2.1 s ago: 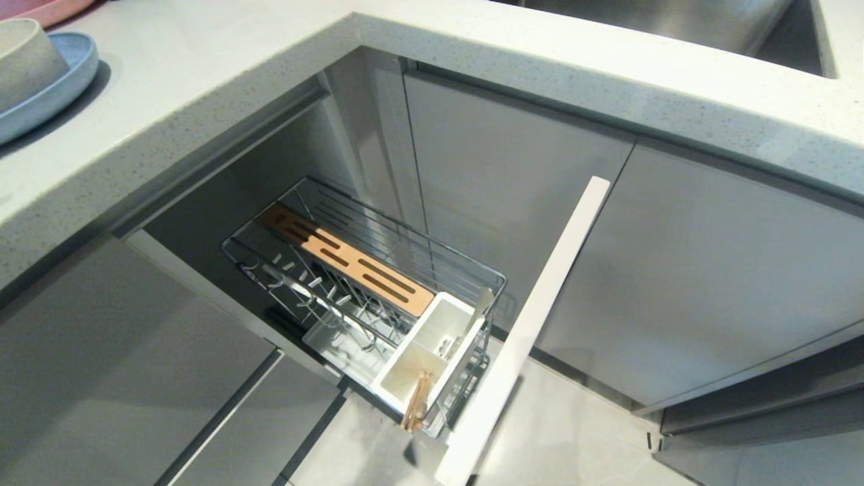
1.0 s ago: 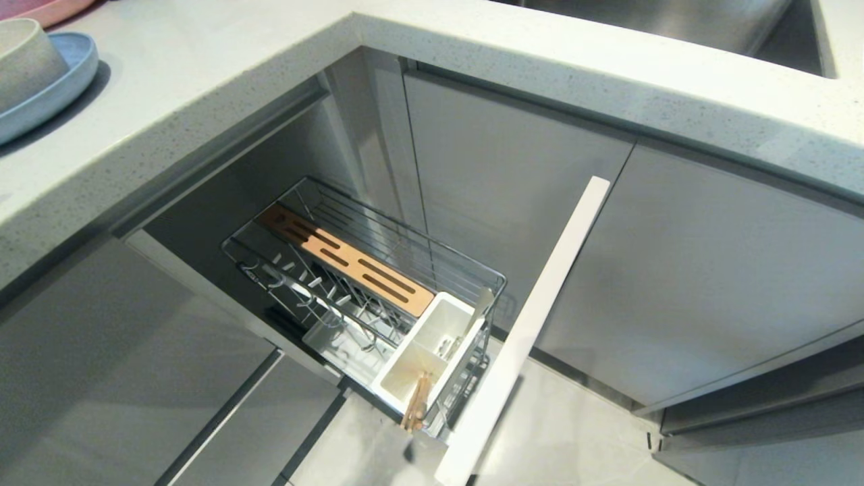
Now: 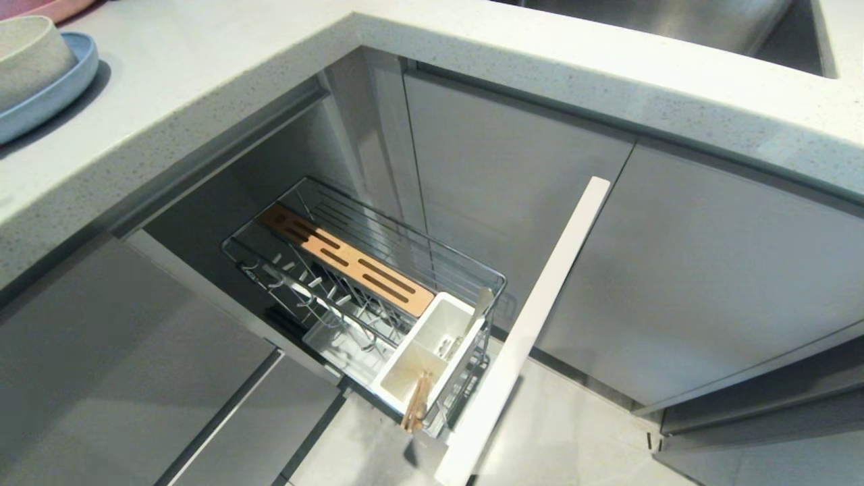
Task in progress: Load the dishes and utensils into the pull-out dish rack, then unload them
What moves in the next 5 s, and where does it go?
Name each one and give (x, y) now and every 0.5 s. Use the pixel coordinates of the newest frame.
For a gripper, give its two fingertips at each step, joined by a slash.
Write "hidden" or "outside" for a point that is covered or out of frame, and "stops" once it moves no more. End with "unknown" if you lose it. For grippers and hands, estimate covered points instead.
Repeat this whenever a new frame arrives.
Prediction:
robot's left gripper: outside outside outside outside outside (435, 163)/(437, 162) (446, 194)/(448, 194) (157, 17)/(159, 16) outside outside outside

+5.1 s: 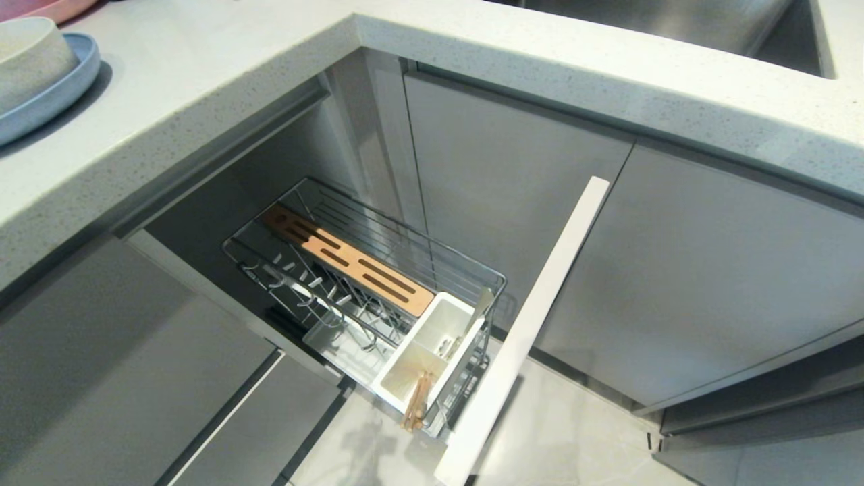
metal spoon: hidden hidden hidden hidden (31, 149) (87, 175) (138, 194) (177, 213) (200, 228) (220, 242) (220, 242)
pull-out wire rack with grey front panel: (408, 312) (408, 312) (408, 312) (411, 320) (418, 339) (424, 359) (429, 373) (432, 383) (433, 390) stops

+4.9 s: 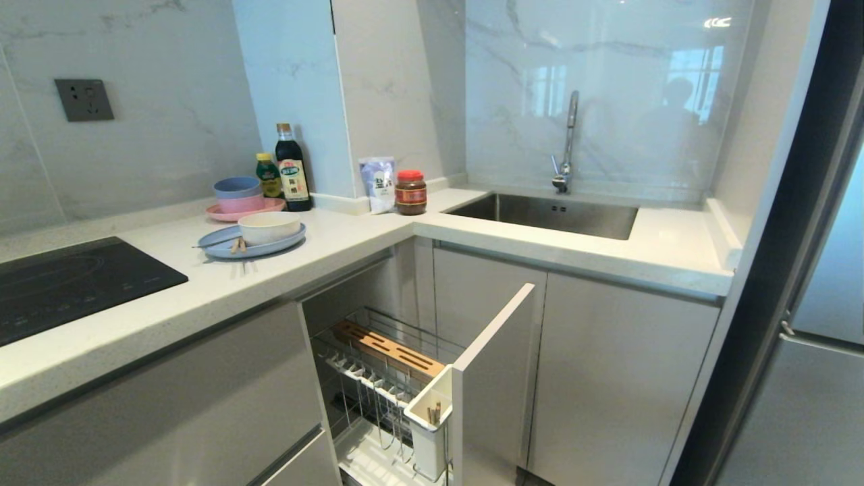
pull-out wire rack with grey front panel: (435, 397) (435, 397) (435, 397) (435, 397) (435, 397) (435, 397) (435, 397) (433, 396) (428, 394) (415, 389) (409, 385)
robot's left gripper: outside outside outside (336, 103)/(337, 103) (453, 254)/(454, 254) (479, 317)/(480, 318) (487, 349)/(489, 349) (479, 360)/(480, 361) (465, 349)/(466, 349) (442, 332)/(443, 333) (407, 314)/(408, 315)

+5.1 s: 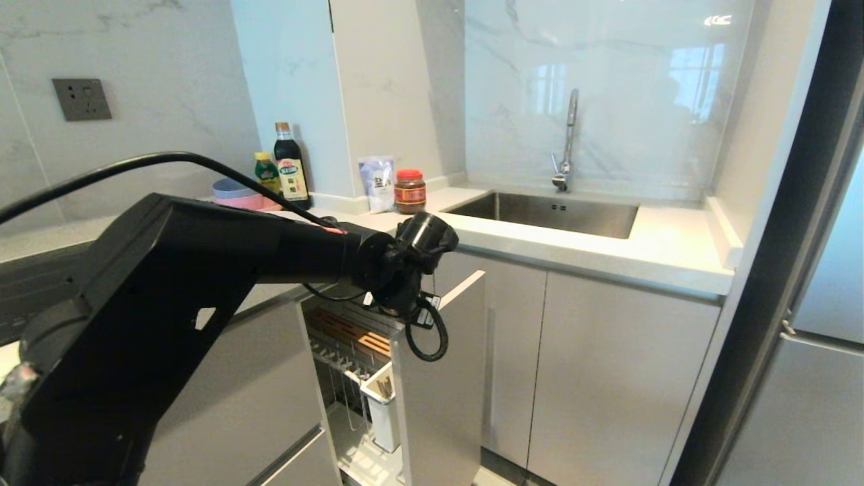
pull-out wire rack with grey front panel: (408, 385) (408, 385) (408, 385) (407, 385) (405, 384) (397, 381) (390, 377) (380, 372) (375, 368) (371, 367) (365, 364)
robot's left gripper: (403, 313)/(404, 313) (403, 298)/(404, 299) (436, 312)/(437, 312) (434, 332)/(435, 333) (424, 330)/(425, 331) (406, 320)/(407, 320) (385, 309)/(386, 310) (374, 309)/(375, 309) (357, 304)/(358, 304) (346, 301)/(347, 301) (333, 296)/(334, 296)

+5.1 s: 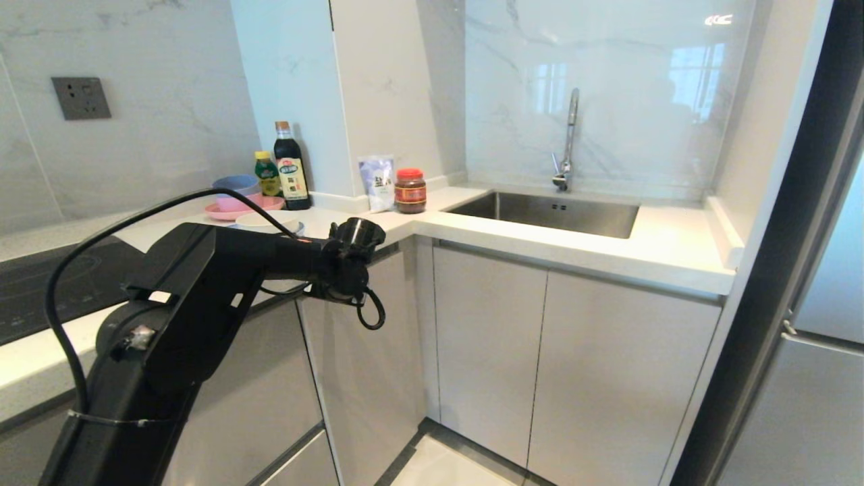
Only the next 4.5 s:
robot's left gripper: (331, 296)/(332, 296) (329, 296)/(329, 296) (331, 296)/(332, 297) (346, 274)/(347, 274) (334, 230)/(335, 231) (273, 171)/(274, 171) (73, 122)/(75, 122) outside outside outside

